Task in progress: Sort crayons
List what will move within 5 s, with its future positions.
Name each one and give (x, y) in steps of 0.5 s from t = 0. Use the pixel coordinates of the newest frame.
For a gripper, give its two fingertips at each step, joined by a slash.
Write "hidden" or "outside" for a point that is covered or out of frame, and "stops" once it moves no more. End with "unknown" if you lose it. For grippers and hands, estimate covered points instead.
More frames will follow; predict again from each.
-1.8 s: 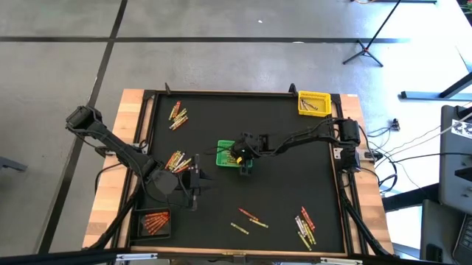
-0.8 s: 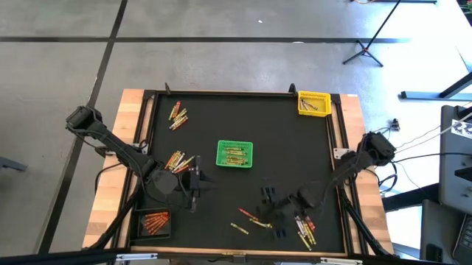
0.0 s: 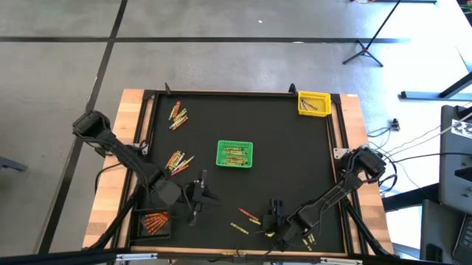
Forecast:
yellow crayon: (259, 223) (259, 223) (259, 224) (250, 197) (241, 171) (233, 150) (232, 153) stops
left gripper: (221, 200)/(220, 205) (220, 205)/(219, 209) (220, 205)/(219, 209) (217, 202)/(216, 209) (215, 198)/(213, 208) (213, 195)/(211, 208) (215, 197)/(213, 206) (217, 199)/(215, 204) (216, 198)/(214, 205) (226, 199)/(223, 208) (242, 205)/(238, 215)
right gripper: (259, 219)/(258, 228) (260, 220)/(259, 228) (260, 222)/(260, 226) (251, 195)/(251, 200) (242, 169)/(242, 173) (234, 149)/(234, 153) (232, 150)/(232, 156) (232, 148)/(232, 157) (244, 159)/(244, 168) (264, 186)/(265, 196) (264, 201)/(265, 212)

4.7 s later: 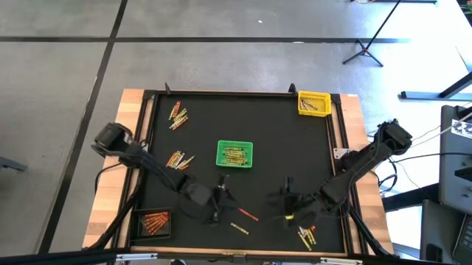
orange crayon: (249, 214) (249, 214) (249, 215) (242, 223) (206, 229) (186, 228) (173, 224) (159, 221) hidden hidden hidden
left gripper: (237, 201)/(233, 211) (245, 208)/(241, 219) (247, 213)/(245, 218) (241, 220)/(239, 224) (203, 227)/(201, 231) (184, 226)/(183, 229) (170, 222)/(171, 226) (157, 219)/(159, 223) (161, 215)/(162, 226) (181, 209)/(180, 223) (190, 208)/(189, 219)
right gripper: (268, 194)/(268, 205) (262, 205)/(262, 216) (260, 206)/(259, 216) (256, 204)/(255, 214) (255, 204)/(253, 213) (254, 204)/(253, 213) (254, 204)/(253, 213) (254, 204)/(253, 213) (255, 207)/(255, 218) (248, 218)/(249, 229) (243, 222)/(243, 233)

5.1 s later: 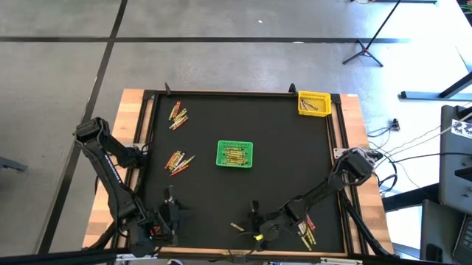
yellow crayon: (240, 228) (240, 228) (241, 226) (240, 214) (237, 186) (233, 159) stops
left gripper: (192, 208)/(190, 218) (192, 208)/(190, 218) (192, 208)/(190, 218) (192, 208)/(191, 218) (193, 208)/(191, 217) (194, 208)/(192, 217) (194, 208)/(192, 217) (194, 208)/(192, 217) (206, 206)/(207, 215) (225, 210)/(225, 219) (229, 210)/(229, 217)
right gripper: (242, 223)/(242, 233) (242, 225)/(242, 231) (243, 224)/(244, 228) (242, 211)/(243, 216) (238, 184)/(239, 188) (234, 156)/(234, 161) (232, 149)/(232, 157) (250, 158)/(250, 167) (283, 189)/(282, 198) (308, 209)/(303, 217) (309, 211)/(303, 218)

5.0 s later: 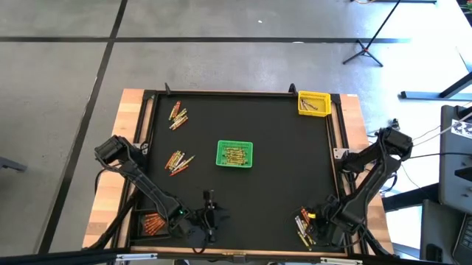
orange crayon: (306, 216) (306, 216) (307, 215) (302, 214) (286, 214) (265, 217) (246, 220) (229, 222) (212, 224) (187, 225) (159, 226)
left gripper: (229, 210)/(229, 217) (229, 210)/(229, 217) (229, 210)/(229, 217) (229, 210)/(229, 218) (232, 212)/(232, 220) (239, 214)/(239, 223) (239, 217)/(239, 225) (227, 219)/(227, 226) (215, 222)/(214, 226) (190, 222)/(190, 226) (159, 224)/(161, 227)
right gripper: (309, 211)/(303, 218) (309, 213)/(304, 217) (309, 212)/(305, 216) (304, 212)/(302, 216) (287, 212)/(286, 216) (263, 214)/(263, 218) (249, 215)/(249, 220) (249, 214)/(249, 222) (249, 214)/(249, 225) stops

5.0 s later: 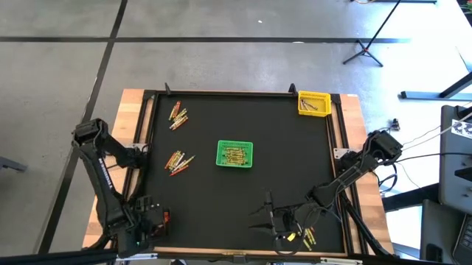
red crayon: hidden hidden hidden hidden hidden hidden (303, 219) (299, 214) (273, 213) (251, 219) (242, 220)
left gripper: (159, 224)/(161, 227) (157, 224)/(159, 230) (170, 219)/(170, 232) (192, 216)/(189, 228) (205, 213)/(205, 223) (213, 212)/(214, 219) (213, 212)/(214, 219) (214, 208)/(216, 218) (222, 201)/(227, 213) (231, 206)/(234, 216) (233, 209)/(233, 223)
right gripper: (249, 214)/(249, 227) (249, 215)/(249, 227) (259, 212)/(256, 225) (283, 213)/(280, 225) (292, 212)/(289, 222) (299, 212)/(294, 220) (302, 215)/(299, 219) (299, 212)/(296, 216) (272, 210)/(272, 215) (248, 216)/(247, 220) (237, 217)/(237, 220)

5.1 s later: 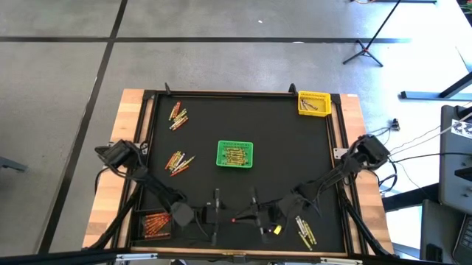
red crayon: (241, 219) (241, 220) (228, 220) (197, 223) (171, 226) (160, 224) (159, 225) hidden hidden hidden hidden
left gripper: (233, 209)/(232, 225) (235, 213)/(234, 223) (228, 218)/(228, 222) (202, 221)/(202, 224) (172, 224)/(173, 227) (160, 221)/(162, 226) (165, 216)/(168, 229) (186, 215)/(186, 229) (202, 219)/(200, 227) stops
right gripper: (236, 216)/(236, 220) (235, 216)/(236, 221) (242, 216)/(243, 227) (251, 217)/(251, 232) (249, 213)/(249, 229) (249, 213)/(249, 229) (257, 212)/(256, 228) (285, 214)/(283, 228) (303, 220)/(298, 231) (303, 221)/(298, 228) (302, 222)/(299, 227)

